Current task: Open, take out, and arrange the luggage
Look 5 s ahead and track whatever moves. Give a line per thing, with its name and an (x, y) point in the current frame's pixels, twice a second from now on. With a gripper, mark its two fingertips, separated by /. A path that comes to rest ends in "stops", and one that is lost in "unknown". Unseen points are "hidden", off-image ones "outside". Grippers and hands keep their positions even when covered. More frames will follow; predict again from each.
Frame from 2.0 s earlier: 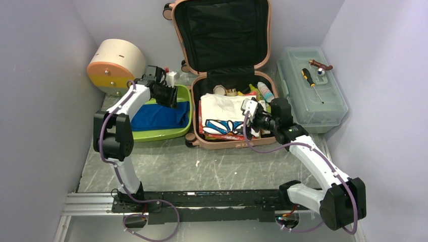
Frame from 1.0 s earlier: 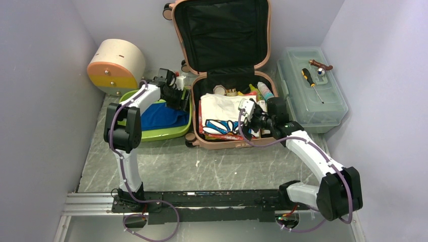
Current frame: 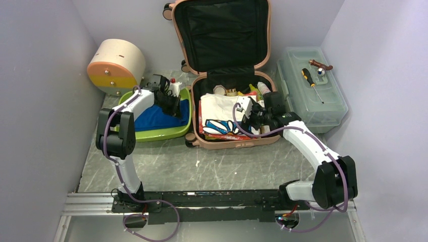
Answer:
robot's left gripper: (182, 117)/(182, 117) (171, 80)/(186, 87) (165, 77)/(182, 83) (169, 86)/(185, 89) (177, 93)/(191, 92) (188, 96)/(201, 95) (191, 99)/(204, 98) (194, 100)/(206, 99) (200, 105)/(211, 102) (207, 114)/(219, 109) (206, 115)/(218, 106)
robot's right gripper: (239, 131)/(245, 113) (218, 125)/(220, 105) (209, 136)/(208, 116) (208, 136)/(207, 118) (208, 127)/(209, 123) (210, 128)/(211, 118) (210, 124)/(211, 118) (210, 125)/(211, 117) (215, 115)/(215, 115) (221, 108)/(221, 107) (221, 107)/(221, 107)

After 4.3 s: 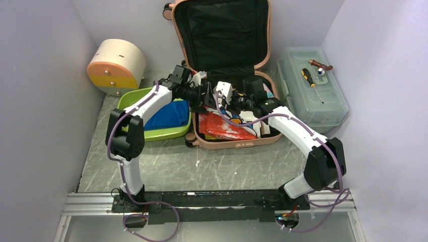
white cloth with blue flower print: (234, 112) (234, 112) (234, 112) (234, 112) (233, 113) (231, 115) (222, 110) (210, 104) (194, 104) (182, 106) (174, 108)
robot's left gripper: (207, 113)/(219, 108) (206, 115)/(218, 107) (205, 113)/(214, 102) (207, 113)/(215, 100) (210, 115)/(218, 102) (212, 114)/(216, 107) (216, 113)/(216, 113) (197, 99)/(197, 99) (179, 108)/(179, 108) (162, 107)/(162, 107) (155, 112)/(155, 112)
robot's right gripper: (221, 107)/(221, 107) (221, 107)/(221, 107) (221, 108)/(221, 107) (220, 109)/(221, 108) (219, 110)/(220, 109) (217, 125)/(219, 108) (225, 117)/(229, 97) (231, 115)/(238, 96) (230, 117)/(237, 98) stops

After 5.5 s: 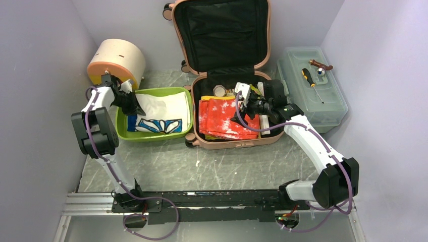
robot's left gripper: (145, 114)/(145, 114) (142, 114)/(142, 114) (140, 115)/(140, 115) (129, 113)/(145, 109) (134, 96)/(150, 98) (140, 114)/(154, 117) stops
robot's right gripper: (231, 119)/(237, 100) (231, 119)/(237, 100) (231, 119)/(237, 100) (231, 125)/(235, 105) (217, 141)/(216, 121) (209, 139)/(209, 120) (209, 134)/(210, 122) (213, 121)/(214, 120) (213, 121)/(214, 119) (207, 139)/(210, 120) (206, 129)/(207, 121)

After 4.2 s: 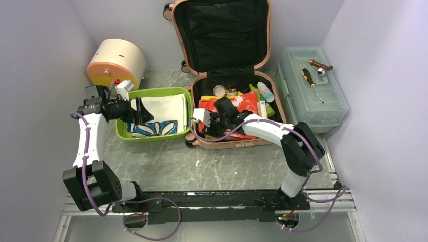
robot's left gripper: (140, 115)/(153, 117) (140, 115)/(153, 117) (140, 115)/(152, 117) (139, 99)/(153, 101) (172, 99)/(185, 104) (188, 98)/(200, 97) (201, 107)/(213, 98) (205, 114)/(216, 102) (207, 112)/(217, 98) stops
robot's right gripper: (209, 134)/(210, 124) (206, 136)/(208, 119) (208, 122)/(209, 121) (215, 112)/(216, 110) (216, 111)/(217, 109) (217, 111)/(218, 108) (218, 110)/(219, 108) (218, 110)/(219, 108) (218, 111)/(219, 109) stops

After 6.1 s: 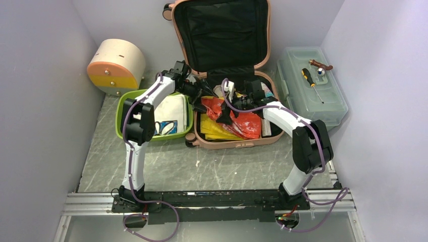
red and white tie-dye cloth: (235, 117) (235, 116) (235, 116) (239, 115) (240, 115) (242, 114) (242, 114) (242, 113) stops
robot's left gripper: (210, 112)/(219, 99) (210, 113)/(218, 102) (211, 115)/(219, 106) (218, 113)/(218, 112) (220, 112)/(220, 112) (220, 107)/(220, 107) (221, 104)/(221, 104) (221, 103)/(221, 103) (221, 104)/(221, 104) (221, 104)/(221, 104) (214, 106)/(227, 99)
robot's right gripper: (216, 121)/(220, 107) (222, 116)/(227, 100) (234, 111)/(239, 93) (237, 111)/(243, 94) (238, 112)/(243, 94) (237, 114)/(242, 98) (225, 131)/(227, 112) (218, 124)/(225, 106) (216, 120)/(226, 104) (224, 115)/(226, 113) (226, 115)/(228, 112)

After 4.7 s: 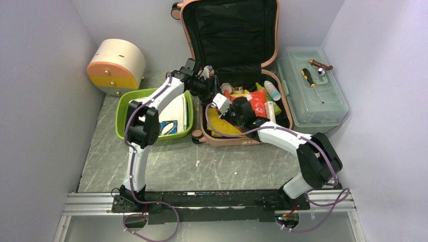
red and white tie-dye cloth: (243, 110) (243, 110) (243, 110) (243, 111) (238, 112) (218, 105) (197, 99) (179, 105) (162, 110) (155, 112) (154, 111)
robot's left gripper: (216, 105)/(226, 100) (215, 106)/(227, 99) (220, 113)/(233, 106) (222, 112)/(232, 107) (226, 110)/(227, 109) (213, 98)/(216, 98) (180, 94)/(182, 94) (155, 100)/(157, 99) (143, 107)/(145, 107) (140, 111)/(142, 111) (136, 107)/(141, 107)
robot's right gripper: (226, 114)/(228, 111) (227, 114)/(229, 111) (227, 115)/(229, 112) (227, 115)/(229, 112) (221, 118)/(231, 101) (239, 100)/(253, 85) (239, 104)/(253, 89) (237, 106)/(251, 91) stops

